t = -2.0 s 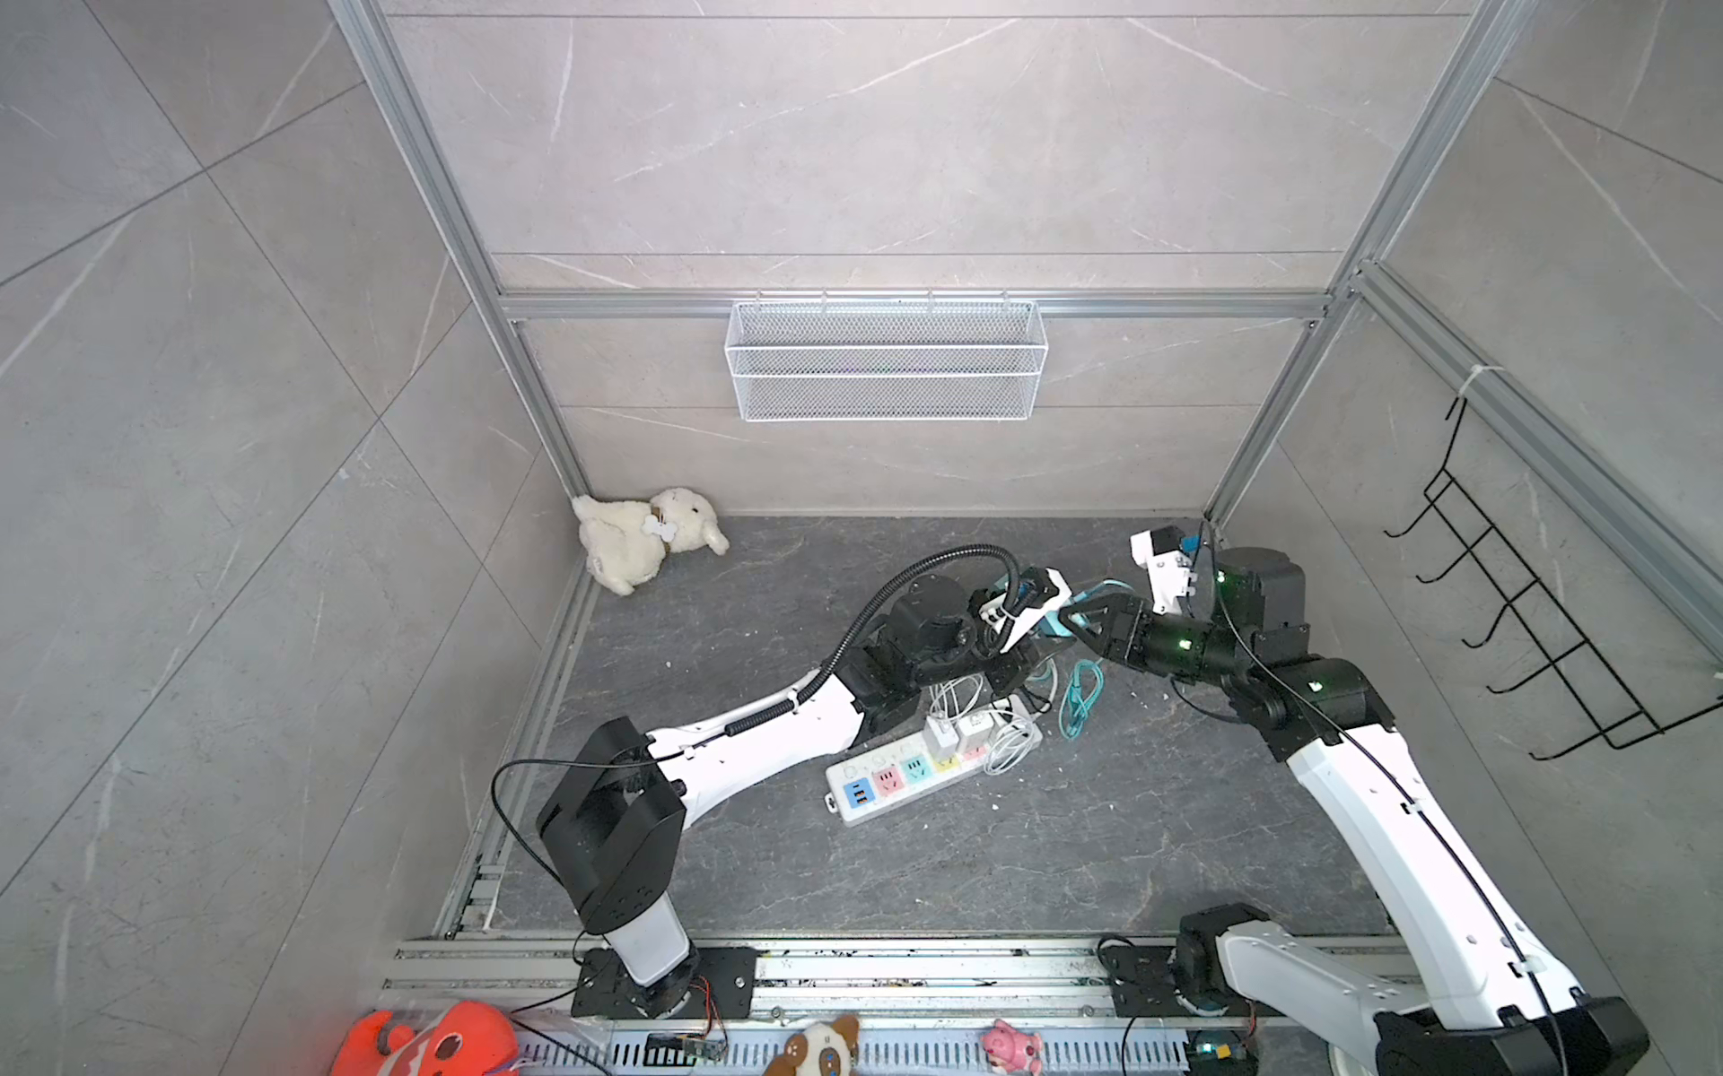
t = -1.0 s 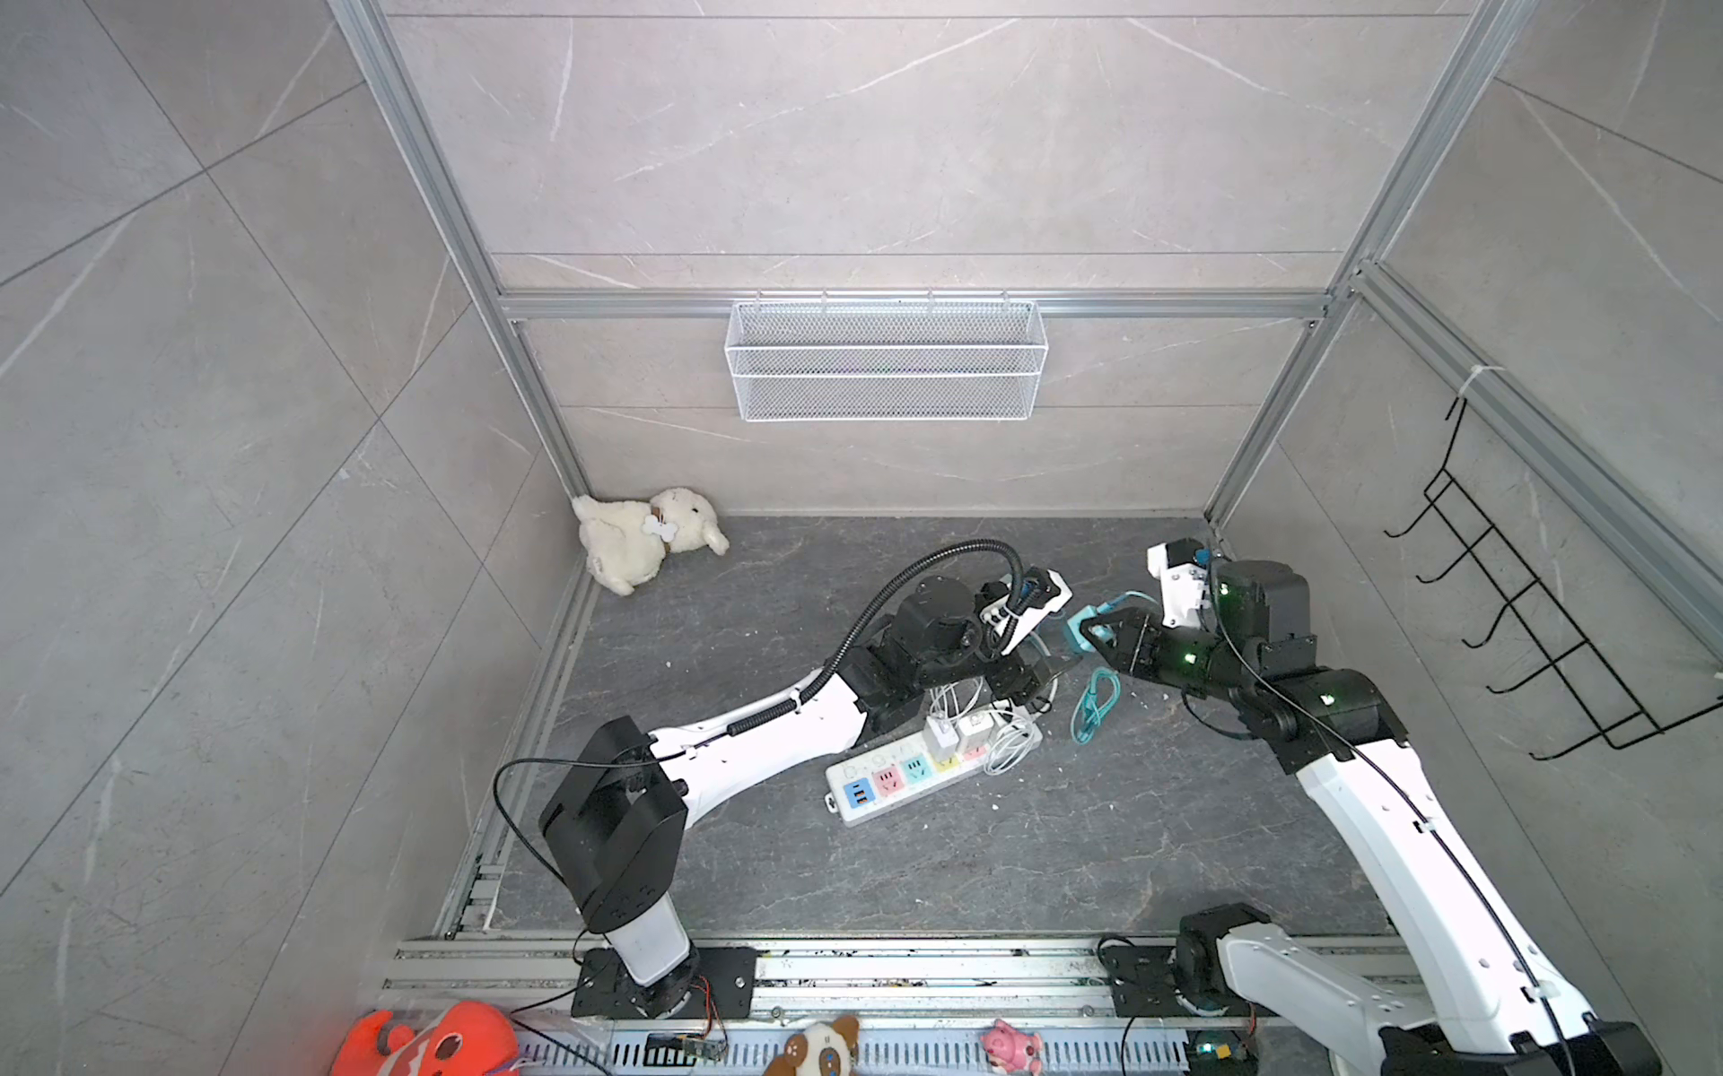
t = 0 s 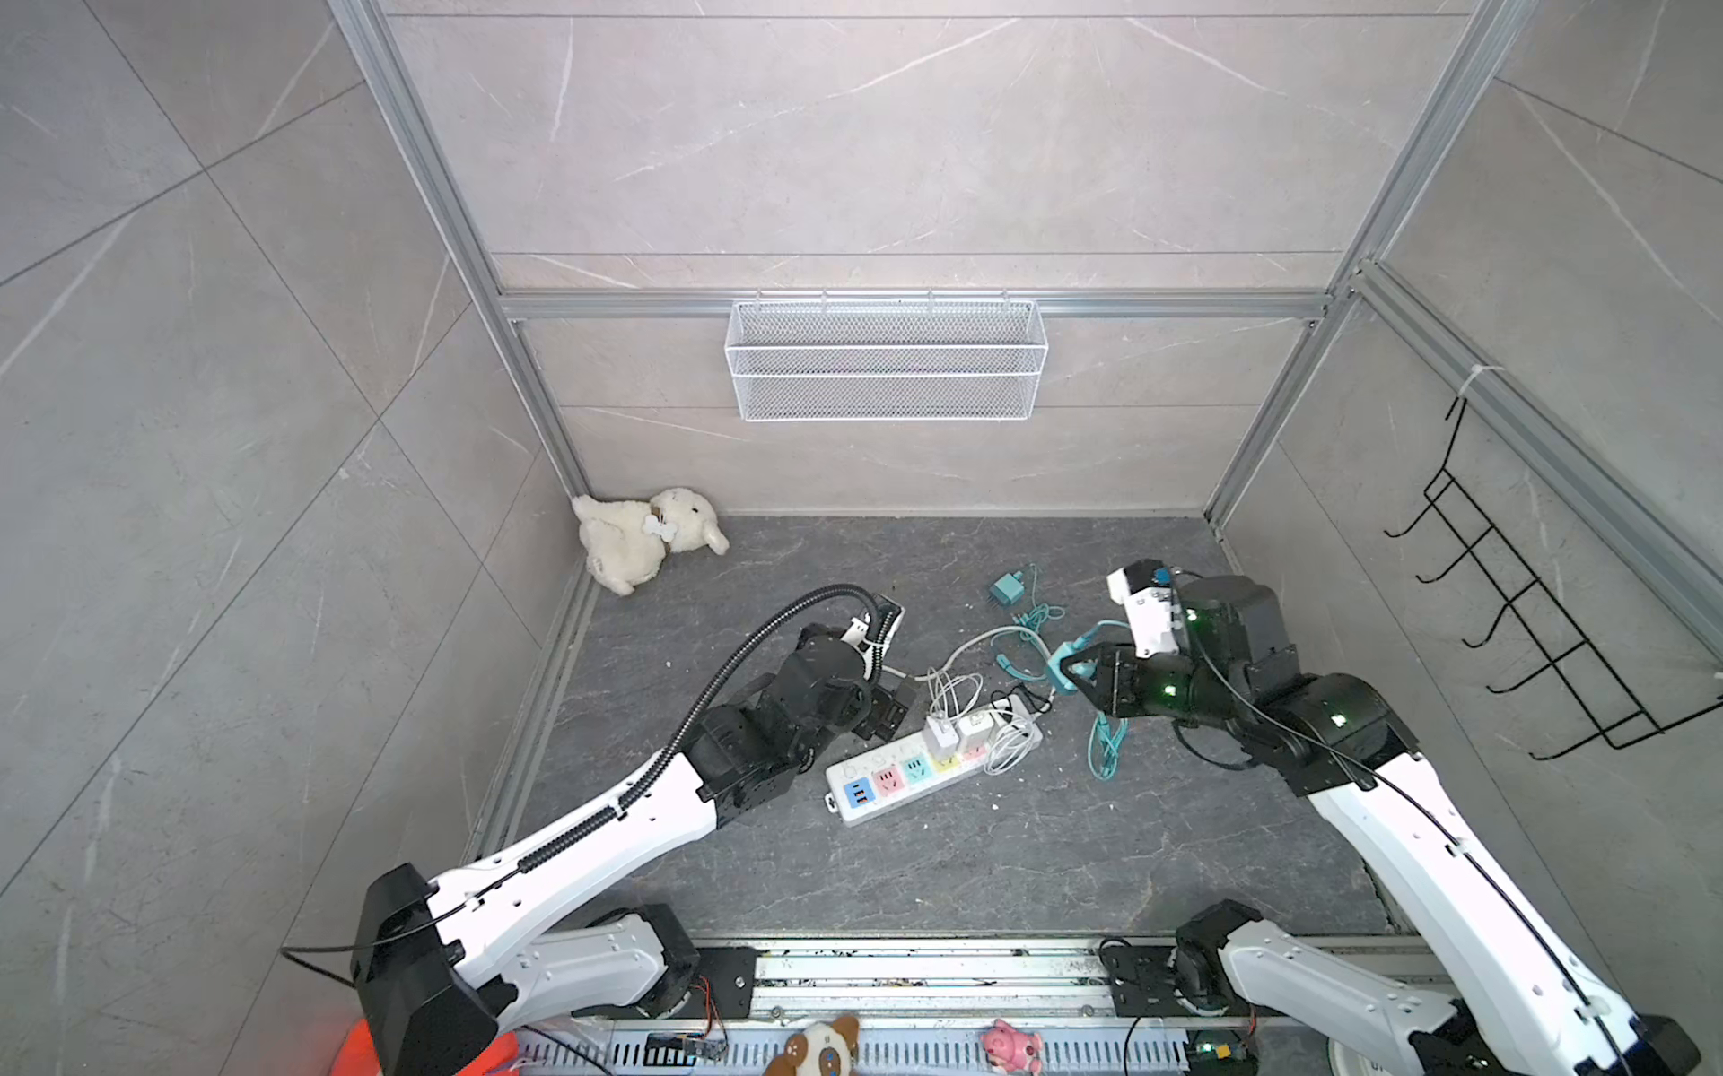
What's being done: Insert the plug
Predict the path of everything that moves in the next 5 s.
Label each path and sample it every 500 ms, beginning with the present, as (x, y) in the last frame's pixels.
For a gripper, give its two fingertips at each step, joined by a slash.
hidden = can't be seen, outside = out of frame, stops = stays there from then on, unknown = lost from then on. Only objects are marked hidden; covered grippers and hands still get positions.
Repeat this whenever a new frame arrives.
teal charger with cable: (1066, 667) (982, 707) (959, 721) hidden hidden hidden hidden hidden (942, 729) (937, 731) (928, 735)
left gripper: (886, 705)/(899, 726) (842, 735)/(836, 764) (835, 759)/(827, 788) (854, 744)/(841, 775) (861, 742)/(848, 774) (861, 742)/(849, 776) (859, 748)/(851, 783) (861, 748)/(853, 785) (865, 737)/(857, 776) stops
right gripper: (1061, 662)/(1072, 681) (977, 702)/(988, 721) (953, 724)/(966, 740) (1000, 747)/(1009, 767) (1010, 752)/(1019, 774) (998, 725)/(1009, 745) (963, 689)/(974, 709) (945, 675)/(956, 697) (939, 708)/(950, 728) (933, 727)/(944, 745) (925, 734)/(937, 751)

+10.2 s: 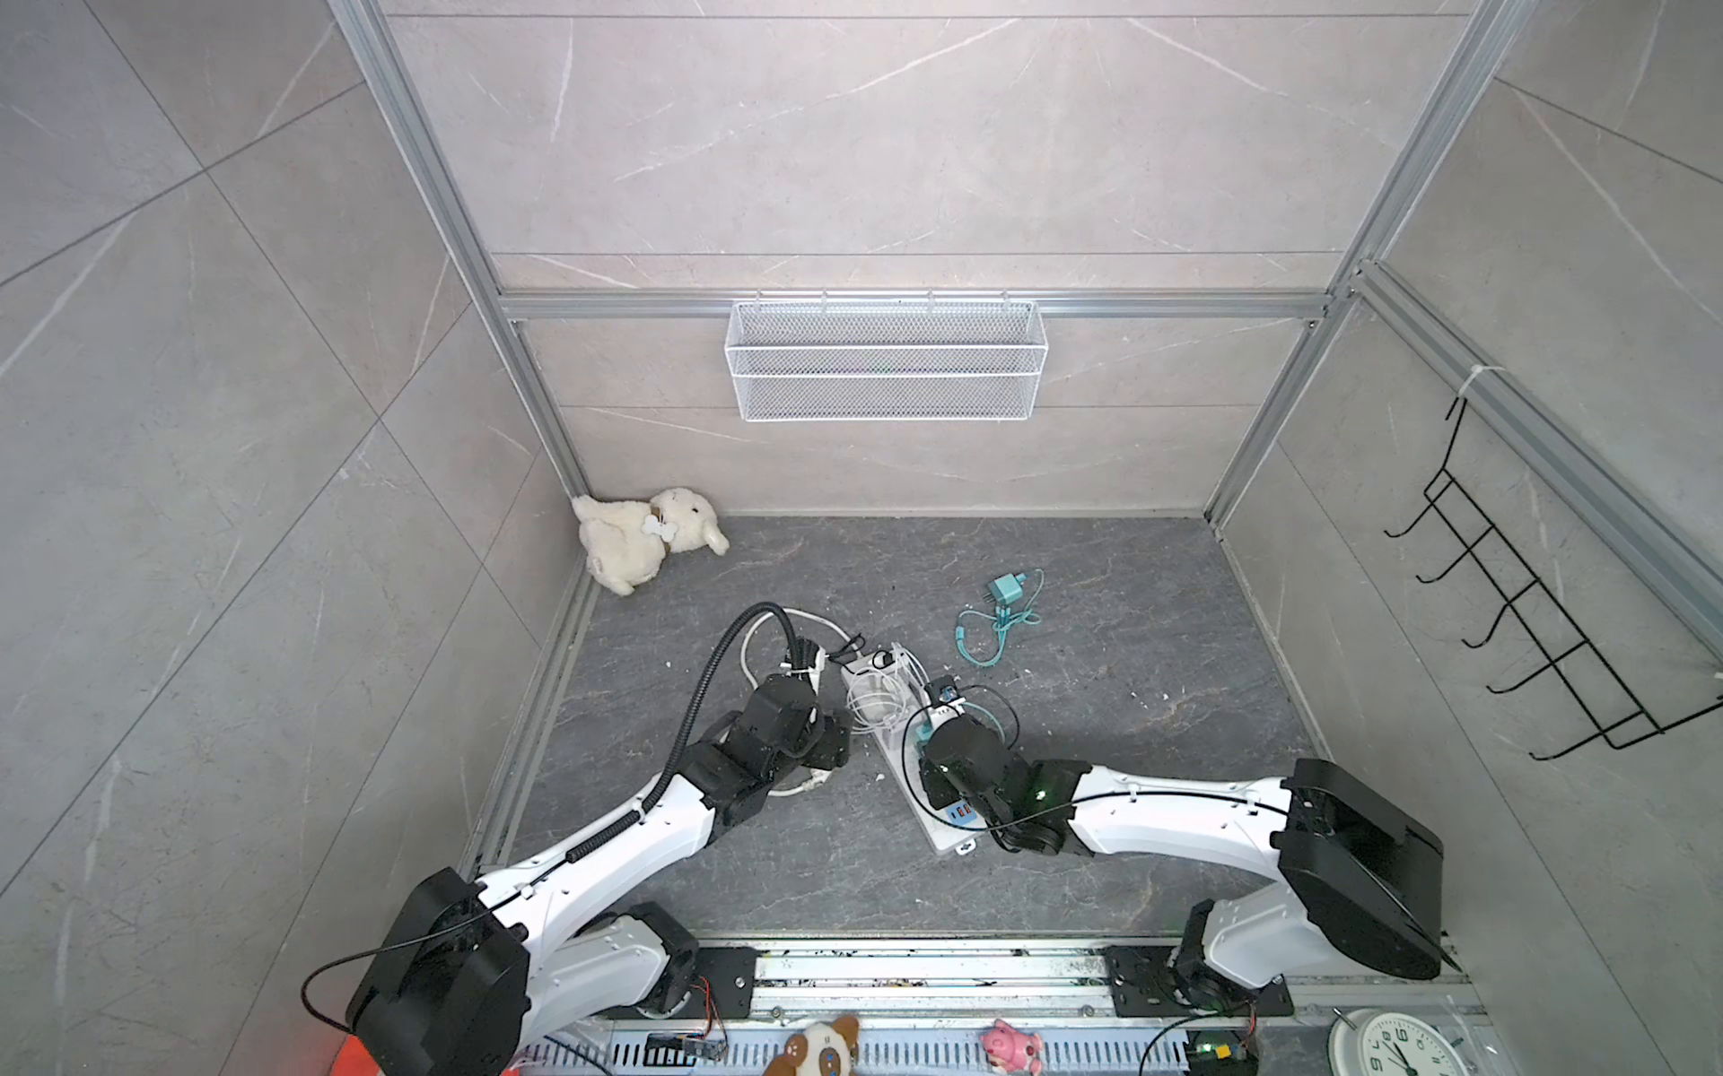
left gripper: (848, 721)/(843, 767) (848, 721)/(843, 767) (847, 720)/(841, 765) (844, 718)/(838, 763) (840, 718)/(835, 761) (841, 718)/(835, 761) (861, 688)/(853, 730) (925, 607)/(913, 645) (968, 578)/(955, 609) (962, 587)/(949, 614) (944, 603)/(930, 630)
right gripper: (918, 748)/(937, 742) (915, 748)/(934, 742) (914, 751)/(934, 744) (910, 753)/(931, 745) (901, 753)/(924, 745) (900, 754)/(929, 745) (918, 755)/(948, 745) (975, 713)/(997, 714) (1020, 625)/(1031, 643) (1016, 591)/(1027, 610) (993, 578)/(1015, 592)

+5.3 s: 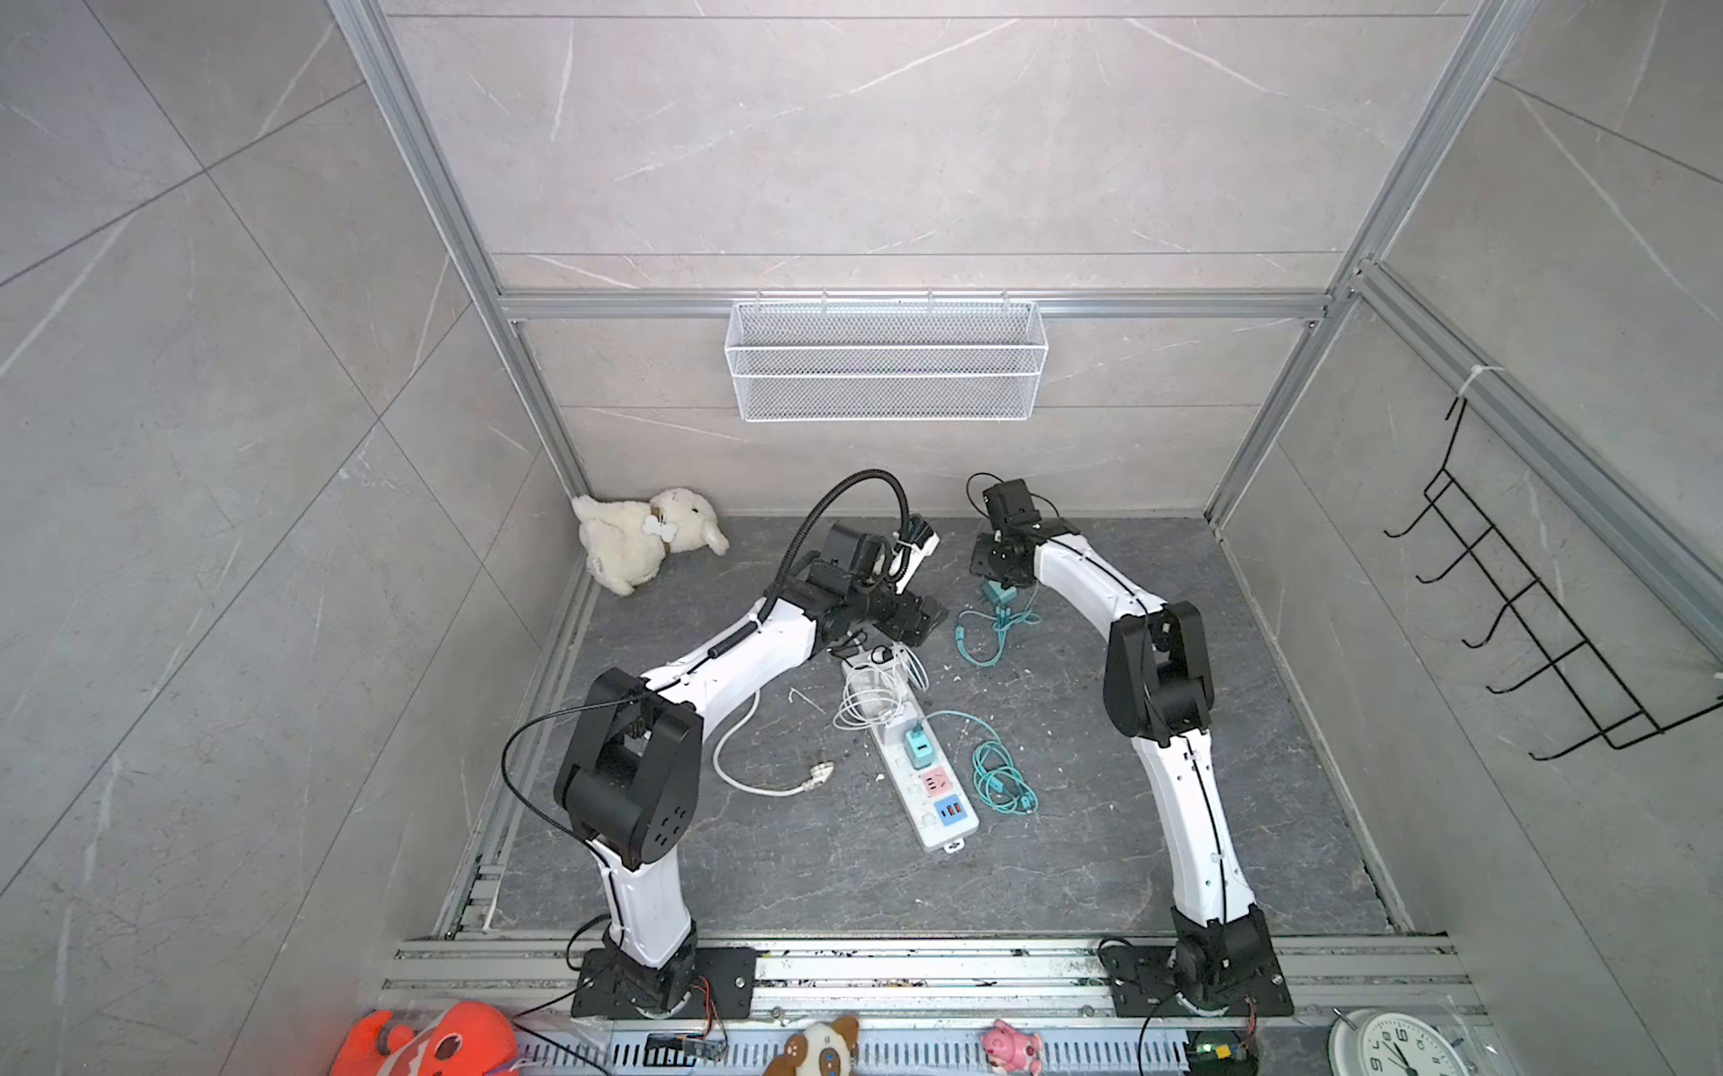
teal charger with cable: (1002, 589) (1002, 611) (1028, 683) (1030, 685) (1031, 686) (1034, 683) (1037, 681) (1035, 684) (1032, 689) (1034, 683) (1034, 640)
left gripper: (931, 613)/(918, 640) (934, 613)/(921, 640) (969, 638)/(950, 664) (987, 668)/(964, 691) (1004, 691)/(977, 710) (1031, 689)/(1002, 702) (1031, 683)/(1007, 697) (1033, 684)/(1012, 695) (1032, 686)/(1013, 700) (1033, 677)/(1015, 695) (1031, 635)/(1018, 659)
right gripper: (977, 570)/(1007, 581) (975, 594)/(1010, 600) (1004, 662)/(1042, 670) (1045, 641)/(1063, 660) (1077, 670)/(1088, 691) (1098, 681)/(1101, 705) stops

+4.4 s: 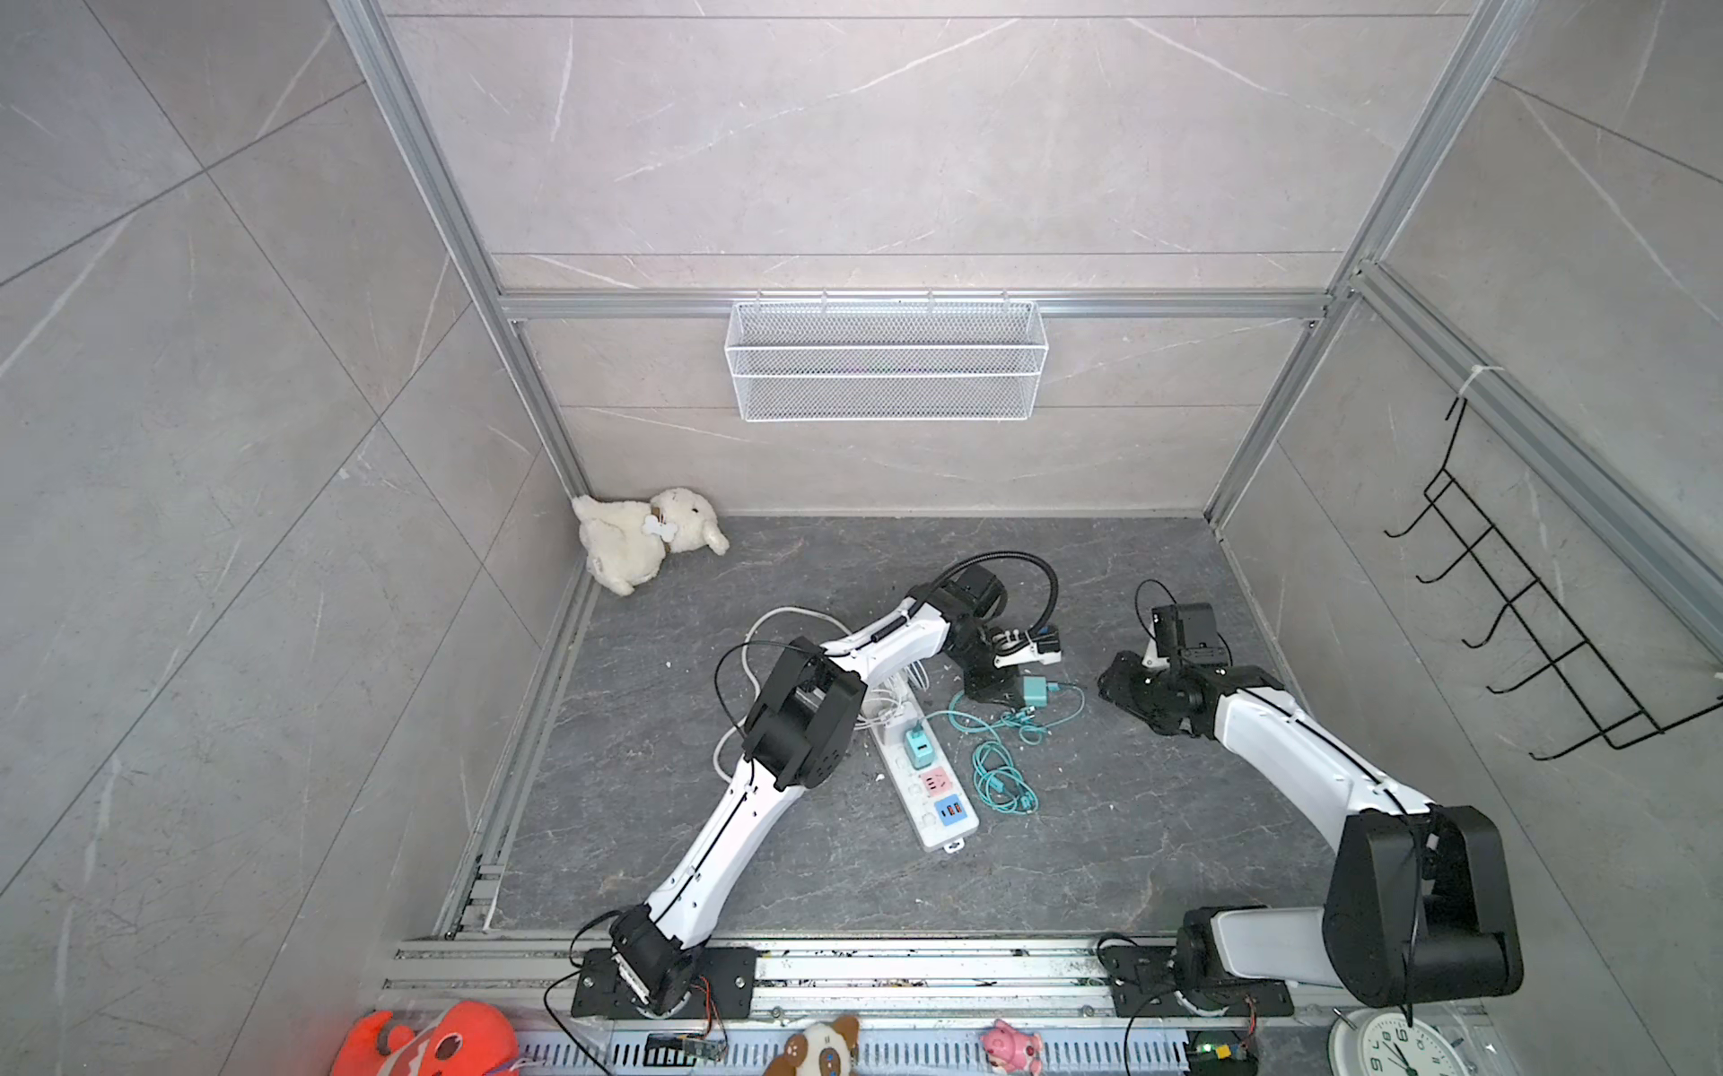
teal charger with cable: (1034, 691) (1034, 649) (1035, 645) (1036, 650) (1037, 643) (1039, 651) (1039, 654) (1041, 653) (1050, 648) (1088, 646) (1107, 664)
left gripper: (1034, 686)/(1015, 702) (1032, 643)/(1017, 666) (1030, 639)/(1024, 662) (1029, 645)/(1032, 666) (1026, 638)/(1031, 659) (1028, 646)/(1034, 667) (1028, 648)/(1034, 670) (1028, 651)/(1033, 673) (1026, 662)/(1028, 691) (1004, 664)/(999, 697) (964, 670)/(956, 699)
right gripper: (1104, 672)/(1107, 699) (1097, 679)/(1104, 704) (1084, 670)/(1090, 693) (1069, 656)/(1072, 678) (1063, 646)/(1069, 667) (1053, 638)/(1058, 662) (1039, 643)/(1047, 664) (1038, 642)/(1046, 663) (1047, 638)/(1055, 656) (1082, 638)/(1090, 656) (1101, 659)/(1109, 678)

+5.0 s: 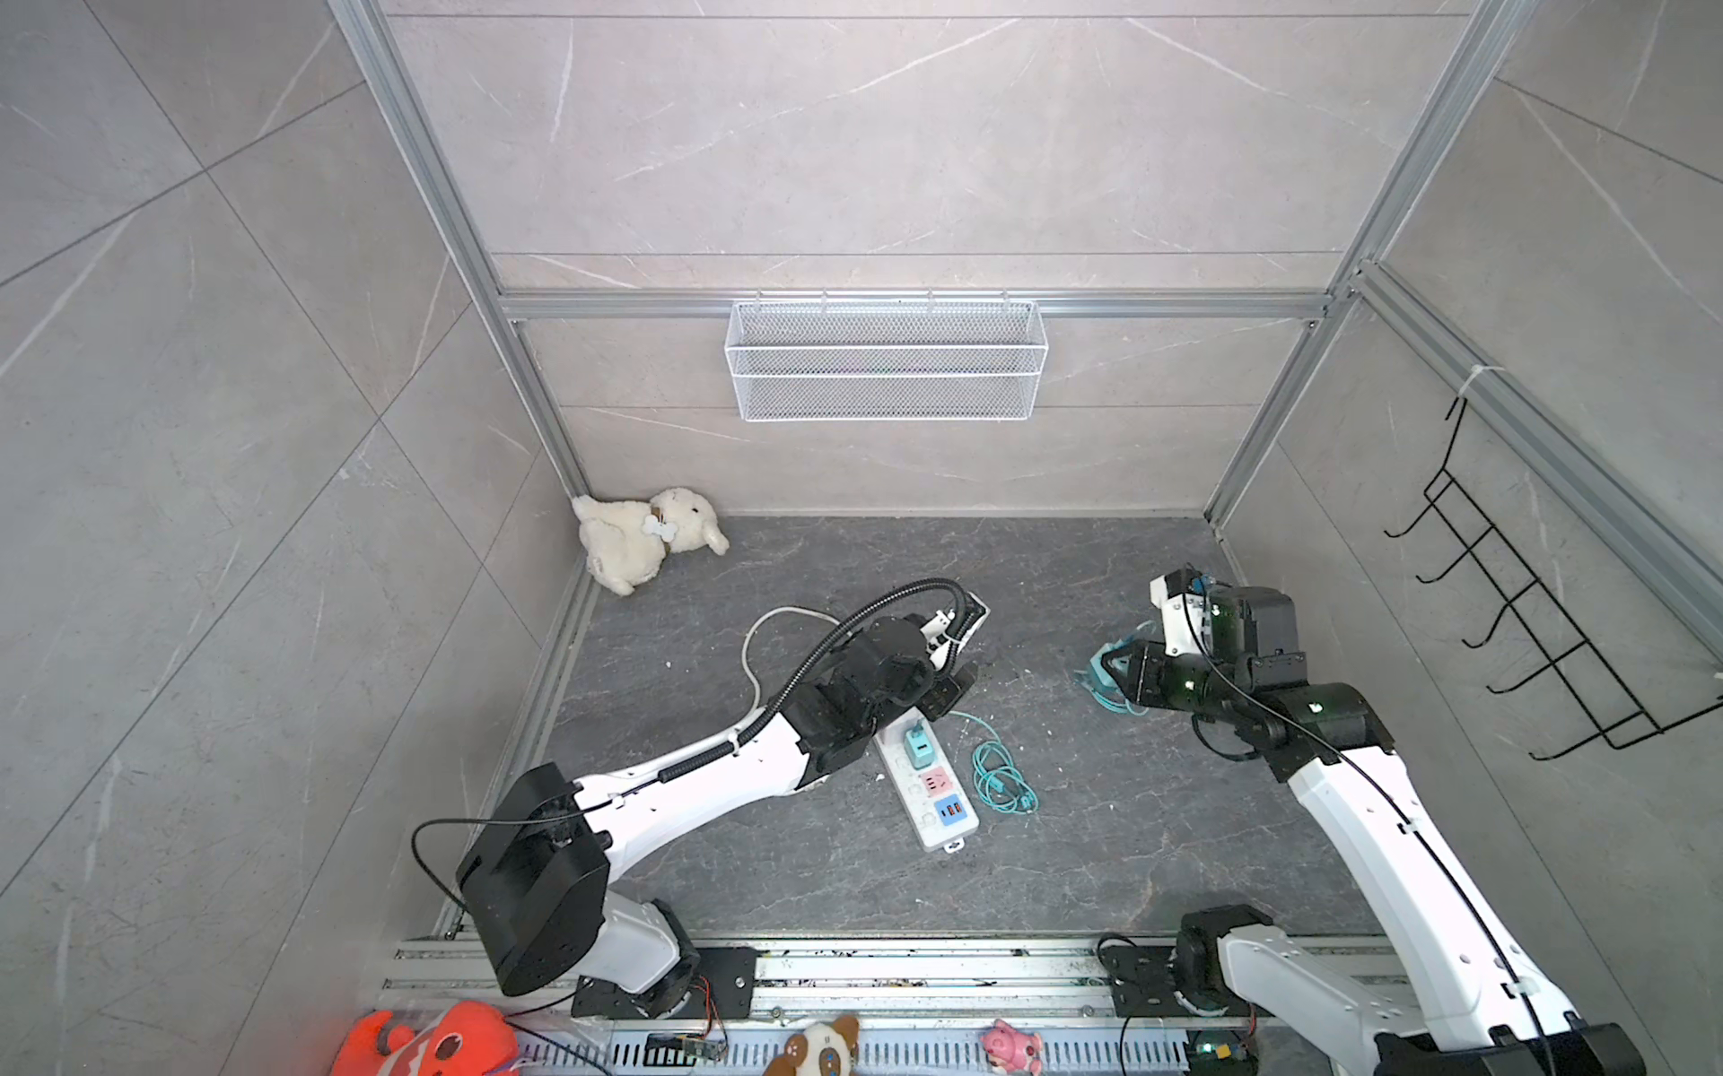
teal charger with cable: (1107, 664) (1076, 695) (1049, 720) (1027, 737) (978, 759) (956, 764) (944, 764) (931, 764) stops
left gripper: (964, 670)/(956, 699) (933, 685)/(919, 721) (914, 696)/(895, 736) (908, 699)/(889, 739) (894, 708)/(878, 751) (882, 716)/(866, 761) (870, 724)/(856, 770) (859, 732)/(845, 780) stops
right gripper: (1101, 659)/(1109, 678) (1071, 689)/(1081, 708) (1044, 716)/(1054, 735) (1022, 736)/(1033, 753) (972, 763)/(988, 762) (950, 771)/(967, 765) (937, 773)/(955, 766) (923, 775)/(942, 767) stops

